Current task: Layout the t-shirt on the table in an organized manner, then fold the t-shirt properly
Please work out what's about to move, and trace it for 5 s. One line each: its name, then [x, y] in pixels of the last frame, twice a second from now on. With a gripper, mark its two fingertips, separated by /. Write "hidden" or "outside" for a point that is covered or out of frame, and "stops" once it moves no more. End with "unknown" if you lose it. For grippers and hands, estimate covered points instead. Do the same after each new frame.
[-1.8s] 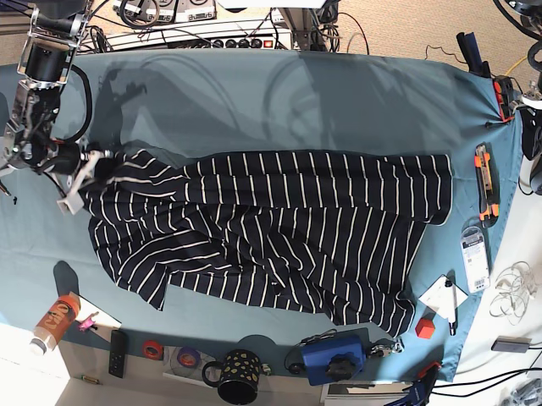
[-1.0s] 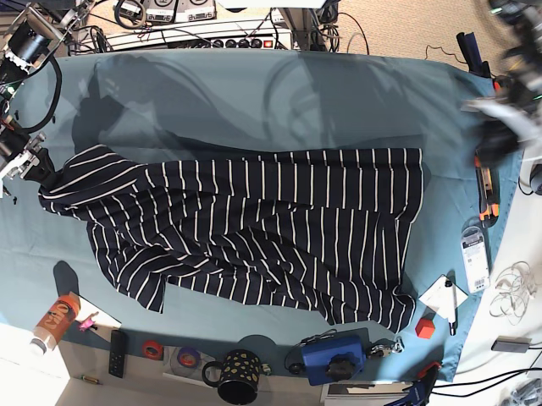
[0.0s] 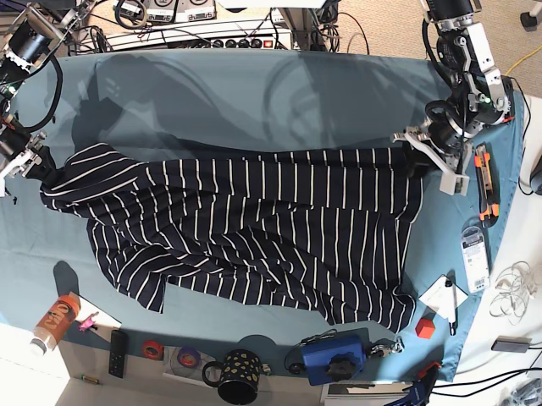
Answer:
navy striped t-shirt: [247, 230] [247, 230] [247, 230] [247, 230] [246, 230] [237, 224] [246, 215] [260, 210] stops
robot's left gripper: [416, 180]/[402, 179] [403, 180]/[402, 180] [436, 185]/[418, 183] [430, 181]/[412, 178] [410, 179]/[409, 178] [414, 161]/[412, 161] [460, 125]/[459, 124] [463, 130]/[462, 129] stops
robot's right gripper: [70, 187]/[70, 186] [70, 187]/[70, 186] [70, 187]/[70, 186] [70, 187]/[70, 186] [70, 187]/[70, 186] [44, 186]/[44, 186] [59, 173]/[58, 172] [116, 140]/[115, 140] [132, 214]/[130, 214] [126, 256]/[118, 258] [73, 274]/[63, 274]

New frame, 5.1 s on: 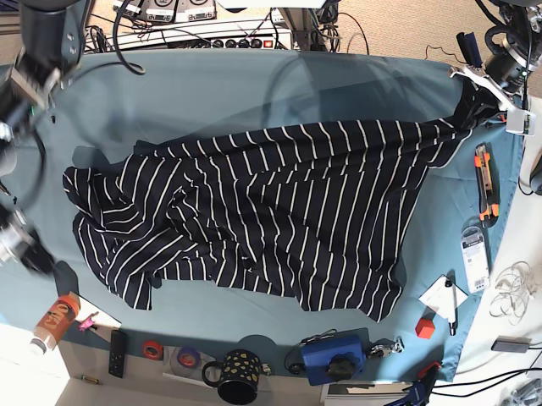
navy striped t-shirt: [260, 214] [260, 214] [260, 214] [260, 214] [259, 214] [256, 208] [252, 201] [251, 188] [250, 187] [249, 206] [247, 216]
robot's left gripper: [464, 132]/[462, 131] [464, 132]/[462, 131] [464, 132]/[462, 131] [465, 134]/[463, 134] [465, 134]/[464, 134] [465, 135]/[464, 135] [469, 130]/[468, 129] [474, 115]/[473, 115] [490, 118]/[488, 118] [453, 169]/[451, 169] [444, 221]/[442, 221]
robot's right gripper: [59, 267]/[51, 266] [75, 168]/[67, 165] [140, 167]/[132, 166] [154, 182]/[146, 181] [173, 181]/[173, 181] [122, 234]/[122, 234] [84, 150]/[83, 150] [81, 88]/[80, 88] [137, 96]/[137, 96] [114, 166]/[113, 167] [98, 222]/[97, 222]

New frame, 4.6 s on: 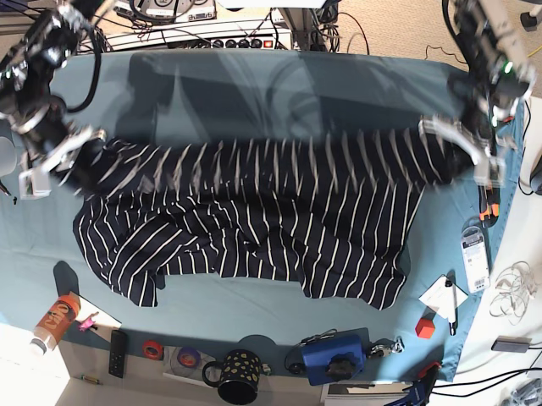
navy striped t-shirt: [249, 211] [246, 218] [243, 224] stops
robot's left gripper: [455, 190]/[454, 189] [450, 242]/[448, 242] [424, 264]/[423, 264] [427, 268]/[411, 267] [488, 219]/[471, 219] [494, 195]/[477, 194] [487, 194]/[470, 193] [434, 202]/[417, 198] [430, 198]/[414, 194] [422, 205]/[406, 201] [411, 192]/[410, 192]
robot's right gripper: [97, 187]/[96, 187] [99, 239]/[98, 239] [116, 254]/[115, 254] [120, 252]/[109, 253] [38, 205]/[27, 202] [72, 159]/[66, 154] [101, 178]/[94, 175] [97, 174]/[96, 173] [98, 172]/[98, 171] [98, 172]/[98, 172] [86, 177]/[86, 176]

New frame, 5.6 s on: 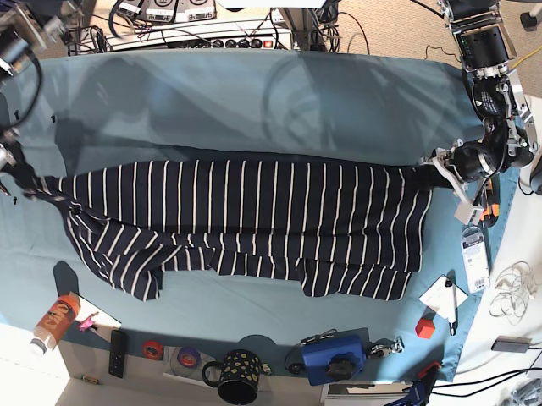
navy striped t-shirt: [245, 222] [239, 198] [236, 176] [238, 156] [239, 152] [239, 152] [239, 152] [238, 153] [236, 157] [234, 161] [234, 161]
robot's left gripper: [417, 190]/[417, 190] [418, 154]/[418, 154] [434, 128]/[433, 128] [434, 101]/[433, 101] [452, 137]/[436, 131] [474, 167]/[456, 161] [474, 168]/[457, 162] [474, 170]/[457, 164] [474, 171]/[457, 165] [441, 217]/[421, 208] [424, 231]/[407, 226]
robot's right gripper: [37, 180]/[36, 180] [24, 153]/[24, 153] outside [34, 119]/[33, 118] [1, 150]/outside [32, 197]/[23, 195] [104, 201]/[93, 202] [104, 226]/[103, 226] [73, 284]/[72, 284] [87, 287]/[86, 287] [90, 281]/[89, 281]

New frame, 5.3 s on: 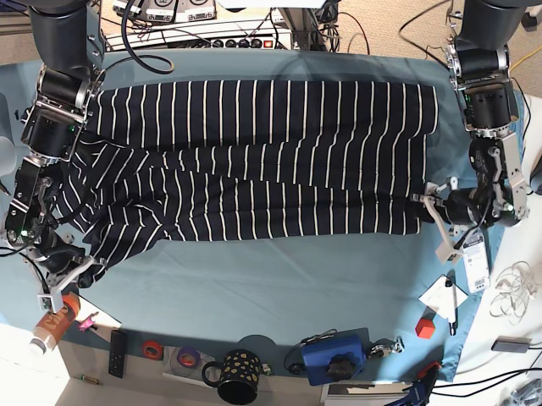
navy striped t-shirt: [234, 162] [234, 162] [256, 186] [252, 194] [253, 192] [252, 193] [254, 183] [253, 172] [254, 163] [256, 160] [256, 159]
robot's left gripper: [424, 216]/[407, 213] [403, 213]/[402, 212] [443, 256]/[441, 256] [440, 258]/[438, 258] [434, 262]/[433, 261] [430, 261]/[428, 261] [443, 249]/[443, 249] [435, 210]/[435, 210] [452, 212]/[451, 212] stops
robot's right gripper: [91, 276]/[90, 276] [90, 276]/[89, 276] [90, 277]/[89, 277] [65, 296]/[64, 296] [90, 289]/[89, 289] [80, 280]/[79, 280] [74, 241]/[73, 241] [53, 185]/[52, 185] [46, 158]/[45, 158] [52, 120]/[51, 120] [56, 102]/[55, 102]

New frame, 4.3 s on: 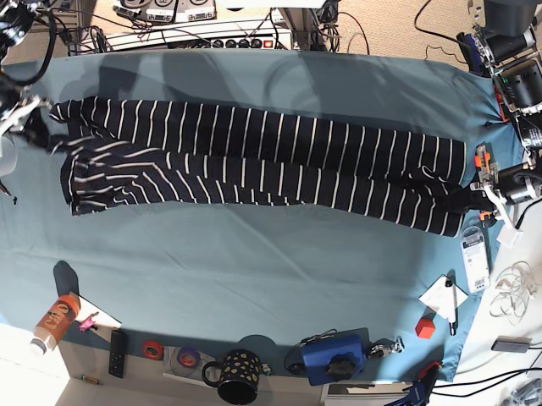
navy striped t-shirt: [257, 161] [256, 159] [255, 158] [255, 157] [255, 157] [247, 156] [240, 155] [251, 157] [259, 160] [236, 158] [217, 155]
robot's left gripper: [452, 212]/[451, 212] [452, 212]/[451, 212] [454, 187]/[444, 186] [481, 200]/[472, 200] [458, 199]/[446, 197] [438, 188]/[423, 185] [402, 180]/[399, 179] [459, 206]/[455, 207] [445, 198]/[440, 196] [391, 190]/[385, 187] [280, 194]/[275, 190]
robot's right gripper: [50, 137]/[50, 137] [55, 104]/[54, 104] [62, 104]/[51, 105] [54, 135]/[44, 139] [70, 159]/[59, 163] [88, 153]/[77, 158] [88, 153]/[77, 158] [88, 153]/[77, 158] [86, 153]/[75, 158] [102, 157]/[91, 161] [104, 159]/[93, 163]

